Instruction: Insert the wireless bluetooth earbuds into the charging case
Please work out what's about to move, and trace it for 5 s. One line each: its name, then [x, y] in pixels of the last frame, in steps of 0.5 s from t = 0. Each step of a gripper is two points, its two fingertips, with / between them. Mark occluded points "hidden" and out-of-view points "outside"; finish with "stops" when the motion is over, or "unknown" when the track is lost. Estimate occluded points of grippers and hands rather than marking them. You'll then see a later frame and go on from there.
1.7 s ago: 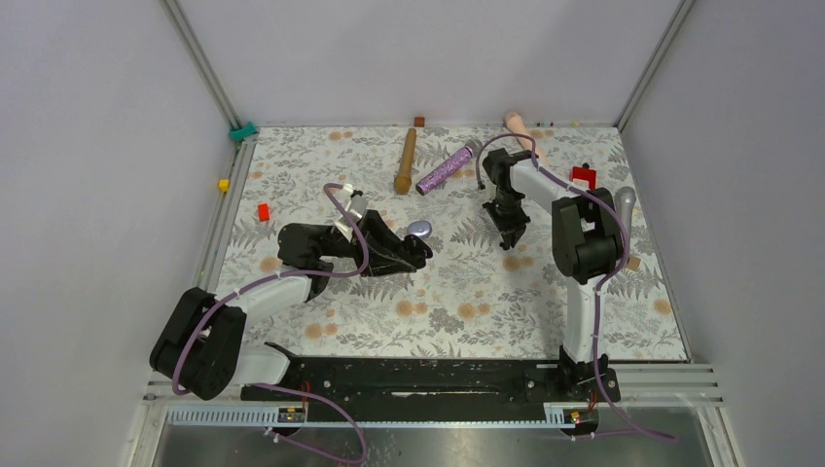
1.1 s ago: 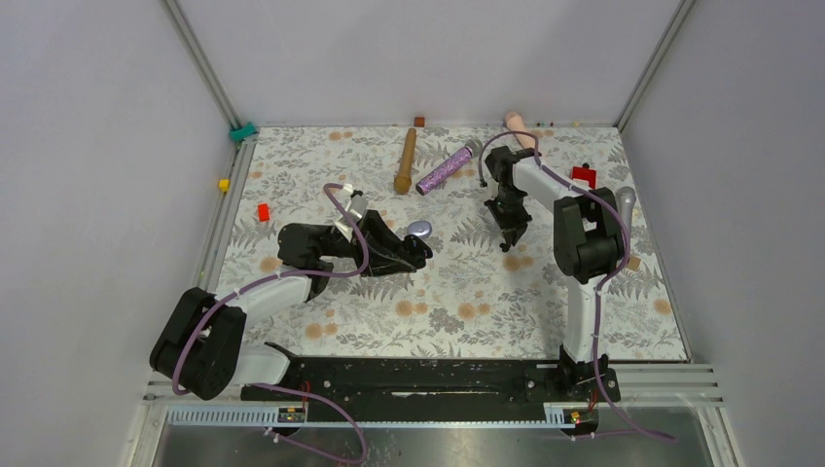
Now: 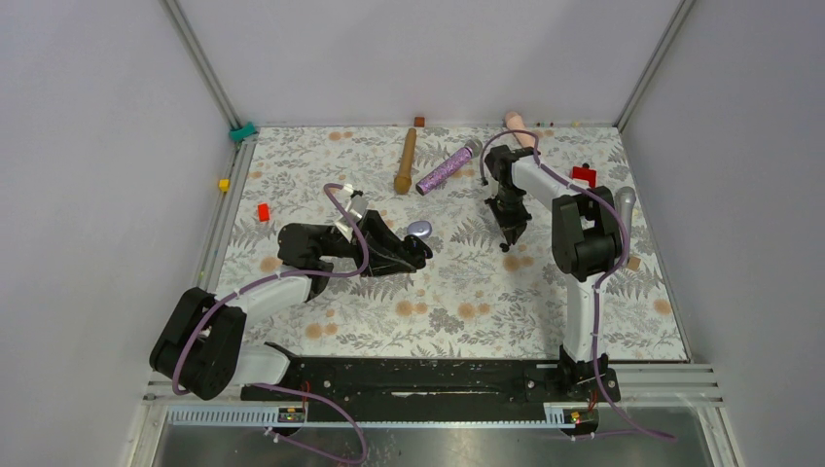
robot's right gripper: [510, 244]/[513, 243] [507, 248]/[509, 248] [505, 248]/[508, 248] [503, 249]/[508, 248] [500, 247]/[505, 246] [498, 249]/[501, 248] [492, 252]/[495, 251] [484, 252]/[489, 250] stops

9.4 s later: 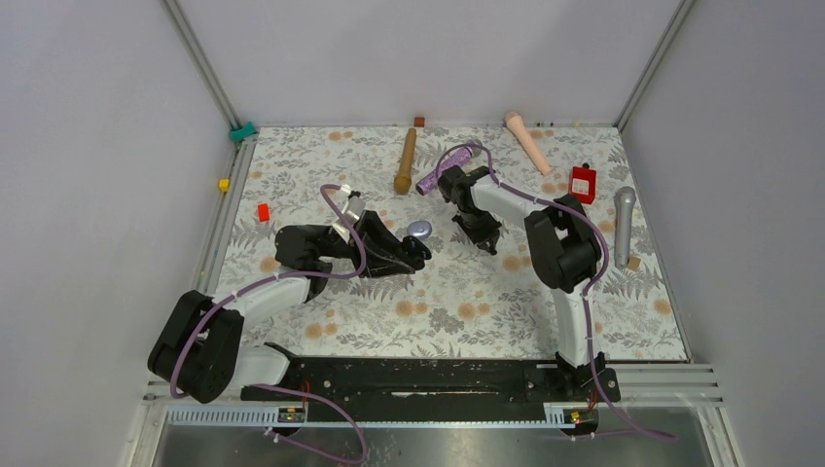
black earbud: [494, 252] [495, 251] [497, 245] [495, 221] [476, 207] [434, 220] [421, 239] [420, 248] hidden hidden hidden
robot's right gripper: [490, 250]/[493, 247] [492, 249]/[495, 247] [494, 247]/[495, 247] [500, 211]/[501, 211] [482, 197]/[483, 197] [435, 219]/[435, 218] [417, 243]/[418, 242] [417, 246]/[418, 245] [415, 251]/[416, 249] stops

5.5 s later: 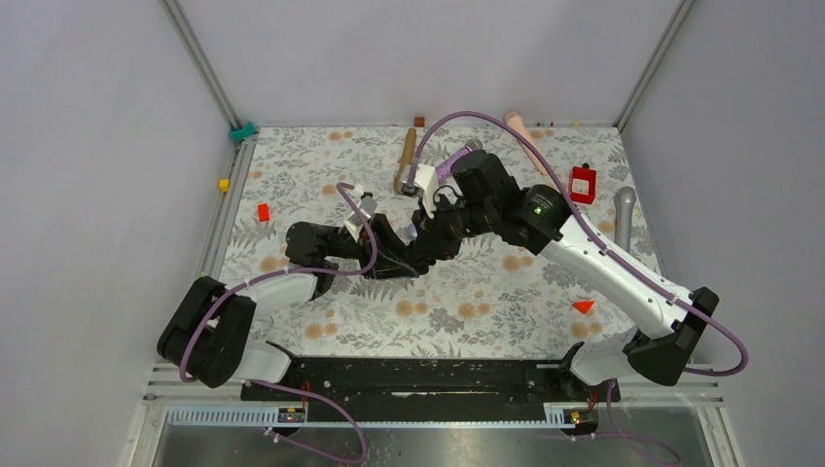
black charging case: [421, 254] [421, 254] [421, 254] [421, 255] [419, 257] [433, 241] [465, 229] [482, 237] stops
robot's left gripper: [423, 264]/[420, 271] [423, 263]/[421, 271] [423, 263]/[421, 271] [423, 263]/[420, 271] [423, 263]/[420, 271] [434, 255]/[432, 262] [477, 236]/[479, 237] [480, 248]/[486, 248] [479, 251]/[485, 250] [464, 249]/[489, 249] [381, 160]/[410, 174]
robot's right gripper: [411, 253]/[413, 249] [413, 258]/[417, 247] [426, 242]/[430, 232] [425, 238]/[428, 233] [426, 254]/[427, 249] [451, 238]/[472, 199] [494, 217]/[527, 192] [498, 213]/[532, 190] [502, 212]/[536, 189] [505, 210]/[540, 187] [532, 211]/[575, 189]

